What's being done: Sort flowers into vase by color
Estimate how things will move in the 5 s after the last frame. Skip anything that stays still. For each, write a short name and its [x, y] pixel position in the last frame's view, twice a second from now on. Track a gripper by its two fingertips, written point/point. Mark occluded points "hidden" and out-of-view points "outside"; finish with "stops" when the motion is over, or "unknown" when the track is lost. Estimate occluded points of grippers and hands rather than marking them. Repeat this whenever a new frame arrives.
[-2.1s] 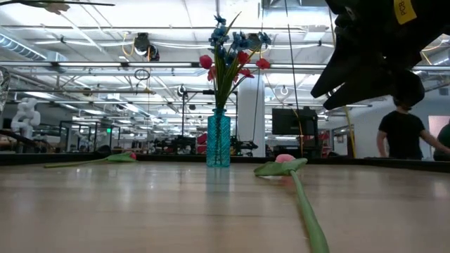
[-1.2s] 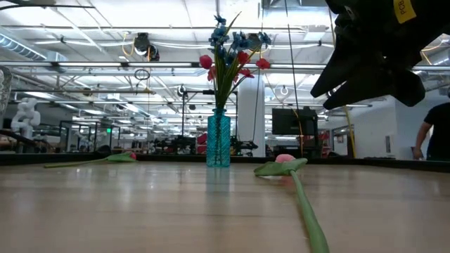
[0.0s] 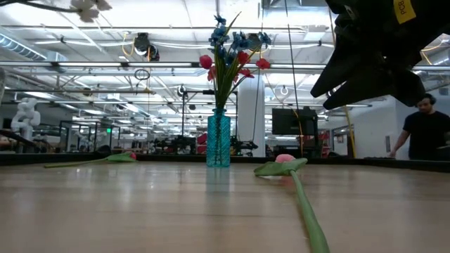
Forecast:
pale flower sprig: [74, 8] [66, 5] [48, 1] [50, 2] [52, 3] [62, 5] stops
robot's left gripper: outside outside outside outside outside outside outside [46, 15]/outside [93, 29]/[89, 16] [127, 47]/[124, 43] [132, 52]/[134, 48]
robot's right gripper: [313, 96]/[324, 107] [313, 96]/[324, 107] [313, 96]/[324, 107] [313, 96]/[324, 107] [313, 96]/[324, 107] [313, 96]/[324, 107] [313, 96]/[324, 107] [314, 97]/[324, 107] [302, 105]/[314, 115] [284, 112]/[296, 117] [339, 128]/[353, 129]

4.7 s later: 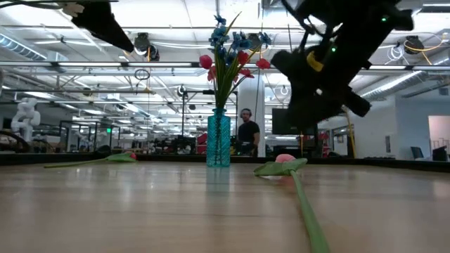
pink tulip: hidden hidden hidden hidden hidden [435, 173] [373, 148] [357, 10] hidden hidden hidden
pale flower sprig: [62, 5] [62, 5] [62, 5] [62, 5] [62, 5] [62, 5] [62, 5] [62, 5] [62, 5] [62, 5] [52, 9]
robot's left gripper: [133, 50]/[132, 48] [132, 52]/[134, 48] [132, 52]/[133, 49] [130, 54]/[132, 51] [130, 54]/[131, 51] [130, 54]/[131, 51] [131, 42]/[131, 33] [105, 44]/[100, 24] [105, 46]/[96, 29] [102, 50]/[91, 34] [102, 50]/[91, 34]
robot's right gripper: [285, 125]/[297, 130] [369, 98]/[387, 101] outside outside outside outside [420, 161]/[420, 161] outside outside outside outside

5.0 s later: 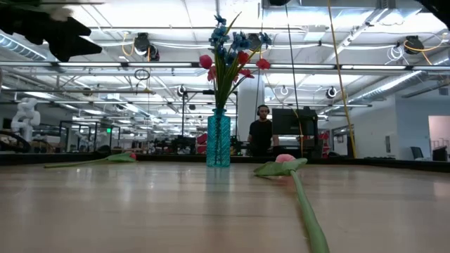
clear glass vase: [1, 83] [2, 91] [4, 96] stops
pale flower sprig: [52, 9] [30, 7] [20, 6] [20, 6] [20, 6] [26, 6] stops
robot's left gripper: [102, 50]/[91, 34] [102, 51]/[91, 34] [102, 52]/[90, 35] [102, 52]/[90, 36] [102, 52]/[90, 36] [101, 57]/[93, 40] [110, 69]/[113, 57] [117, 101]/[131, 96] [100, 143]/[118, 142] [100, 160]/[118, 162] [103, 164]/[116, 166]
robot's right gripper: outside outside outside outside outside outside/[156, 3] [318, 81]/[334, 83] [337, 115]/[357, 115] [310, 112]/[335, 118] [292, 105]/[319, 113] [289, 102]/[314, 110]

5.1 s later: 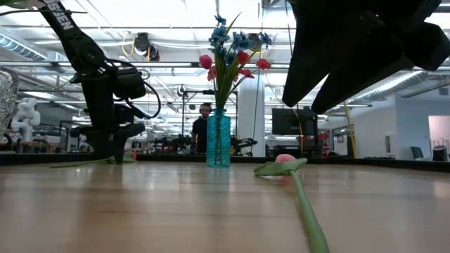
red tulip: [106, 160] [112, 148] [134, 91] [156, 33] [165, 30] [170, 16] [178, 18] [193, 25] [206, 28] [210, 35] [212, 45]
robot's left gripper: [105, 165]/[114, 166] [108, 159]/[109, 159] [141, 95]/[141, 95] [161, 26]/[161, 25] [173, 23]/[173, 23] outside [181, 9]/[181, 9] [196, 16]/[196, 16] [209, 17]/[209, 17] [213, 26]/[213, 26] [216, 37]/[216, 37]
robot's right gripper: [290, 102]/[314, 110] [278, 92]/[301, 100] [264, 82]/[287, 90] [263, 123]/[288, 131] [272, 143]/[296, 150] [304, 141]/[318, 132] [269, 138]/[281, 139] [285, 104]/[289, 116] [283, 112]/[287, 123] stops

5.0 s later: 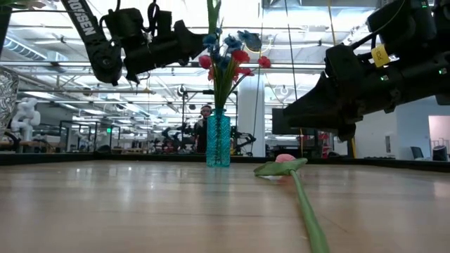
red tulip: [212, 45] [217, 57] [218, 67] [214, 70] [207, 70] [208, 73] [208, 77] [207, 78] [205, 79] [199, 78] [198, 78]
blue glass vase with flowers: [219, 138] [216, 138] [210, 138] [207, 138] [200, 138] [200, 138] [200, 138] [201, 138] [201, 138] [196, 138] [195, 138]
robot's left gripper: [216, 37]/[216, 37] [220, 52]/[220, 52] [222, 63]/[222, 63] [217, 68]/[217, 67] [211, 68]/[211, 68] [212, 71]/[212, 71] [212, 77]/[213, 75] [212, 83]/[214, 80] [208, 86]/[210, 83] [196, 82]/[198, 79] [185, 84]/[187, 82]

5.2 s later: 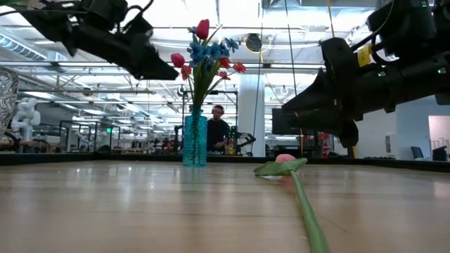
pink tulip: [295, 180] [295, 180] [295, 180] [295, 180] [295, 180] [290, 182] [301, 153] [308, 35] [190, 9] hidden hidden
robot's left gripper: [177, 78]/[178, 75] [138, 76]/[137, 71] [118, 88]/[116, 80] [117, 92]/[115, 85] stops
robot's right gripper: [282, 110]/[287, 124] [242, 83]/[250, 95] [264, 69]/[277, 79] [307, 117]/[325, 126] [281, 169]/[303, 178] [274, 185]/[290, 190] [261, 142]/[262, 142] outside outside outside outside

